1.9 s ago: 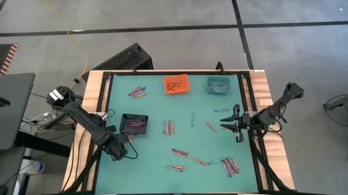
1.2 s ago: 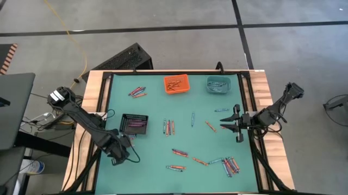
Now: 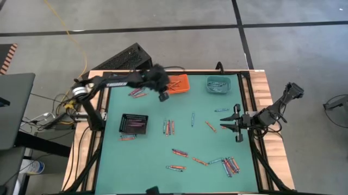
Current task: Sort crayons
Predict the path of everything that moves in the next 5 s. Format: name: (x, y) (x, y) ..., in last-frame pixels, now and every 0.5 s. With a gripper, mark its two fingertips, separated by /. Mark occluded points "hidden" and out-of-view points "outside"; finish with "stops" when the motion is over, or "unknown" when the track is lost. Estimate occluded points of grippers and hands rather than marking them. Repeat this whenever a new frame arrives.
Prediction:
robot's left gripper: (169, 88)/(169, 88) (170, 79)/(170, 80) (167, 79)/(168, 83) (162, 91)/(163, 95) (149, 110)/(150, 115) (142, 116)/(142, 121) (129, 108)/(129, 113) (129, 109)/(129, 113) (135, 116)/(135, 120) stops
robot's right gripper: (221, 124)/(220, 120) (220, 122)/(220, 118) (220, 122)/(220, 118) (220, 123)/(219, 119) (219, 124)/(219, 120) (218, 113)/(219, 110) (216, 114)/(218, 111) (217, 113)/(218, 110) (222, 111)/(222, 108) (220, 113)/(220, 110) (219, 108)/(219, 108)

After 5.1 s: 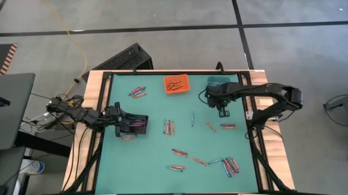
orange crayon: (211, 127) (211, 127) (211, 127) (211, 127) (211, 127) hidden hidden hidden hidden (182, 97) (173, 86)
robot's right gripper: (219, 104)/(219, 104) (217, 85)/(217, 85) (218, 84)/(218, 82) (219, 95)/(220, 93) (213, 125)/(214, 122) (211, 126)/(213, 124) (211, 127)/(212, 125) (211, 127)/(212, 126) (202, 123)/(202, 122) (181, 90)/(181, 90) (176, 80)/(176, 79)

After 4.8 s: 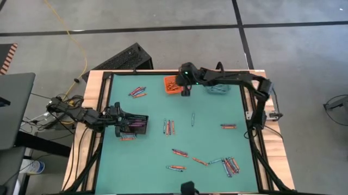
robot's right gripper: (177, 82)/(177, 82) (175, 80)/(176, 77) (179, 88)/(180, 84) (180, 113)/(182, 109) (207, 165)/(206, 159) (228, 177)/(229, 172) (227, 180)/(230, 176) (230, 180)/(233, 177) (230, 178)/(234, 175) stops

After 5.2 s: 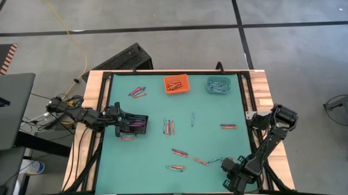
purple crayon: hidden hidden hidden (210, 177) (203, 183) (203, 176) (183, 158) (152, 131) (136, 121) stops
teal crayon: (214, 160) (212, 154) (204, 144) (197, 136) (192, 131) (190, 129) (190, 129) (190, 129) (190, 129) (190, 129) hidden
teal crayon: (224, 168) (219, 171) (213, 178) (209, 184) (206, 190) hidden hidden hidden hidden hidden hidden
robot's right gripper: (231, 177)/(233, 174) (230, 173)/(231, 171) (225, 166)/(226, 165) (214, 184)/(214, 184) (209, 188)/(209, 187) (214, 179)/(214, 179) (186, 160)/(186, 160) (151, 129)/(151, 128) (142, 120)/(142, 120) (143, 121)/(143, 120) (151, 120)/(152, 116)

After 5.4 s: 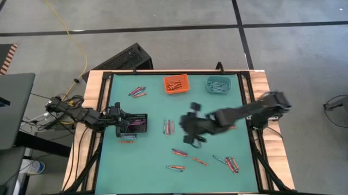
orange crayon: (140, 95) (140, 95) (140, 95) (140, 95) (140, 95) (140, 95) (140, 95) (141, 99) (143, 103) stops
teal crayon: (139, 93) (139, 93) (139, 93) (139, 93) (139, 93) (139, 93) (139, 93) (140, 95) (141, 97) (143, 100) (144, 100)
purple crayon: (139, 90) (139, 90) (139, 90) (139, 90) (139, 90) (139, 90) (139, 90) (141, 93) (142, 94) (144, 96) (145, 97)
orange crayon: (135, 91) (135, 91) (135, 91) (135, 91) (135, 91) (135, 91) (136, 92) (137, 93) (138, 95) (139, 96) (141, 98)
robot's left gripper: (135, 116)/(135, 120) (135, 114)/(135, 118) (136, 109)/(137, 111) (137, 95)/(140, 97) (134, 88)/(138, 89) (130, 87)/(133, 89) (132, 86)/(134, 89) (132, 86)/(135, 89) (137, 89)/(140, 92) (137, 94)/(139, 97) (133, 97)/(134, 99)
robot's right gripper: (180, 123)/(181, 118) (197, 141)/(198, 136) (198, 144)/(198, 139) (198, 146)/(198, 140) (202, 153)/(202, 147) (202, 153)/(202, 148) (201, 154)/(201, 149) stops

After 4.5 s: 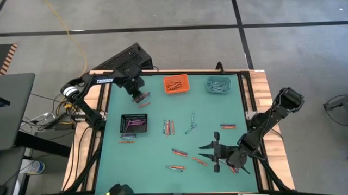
purple crayon: (136, 95) (137, 96) (138, 98) (141, 106) (145, 115) hidden hidden hidden (135, 125) stops
robot's left gripper: (137, 94)/(139, 97) (133, 97)/(134, 99) (137, 94)/(137, 95) (144, 92)/(144, 92) (146, 117)/(147, 117) (140, 126)/(140, 126) (136, 125)/(136, 125) (134, 121)/(134, 125) (157, 119)/(159, 123) (174, 125)/(176, 129) (187, 127)/(189, 131)

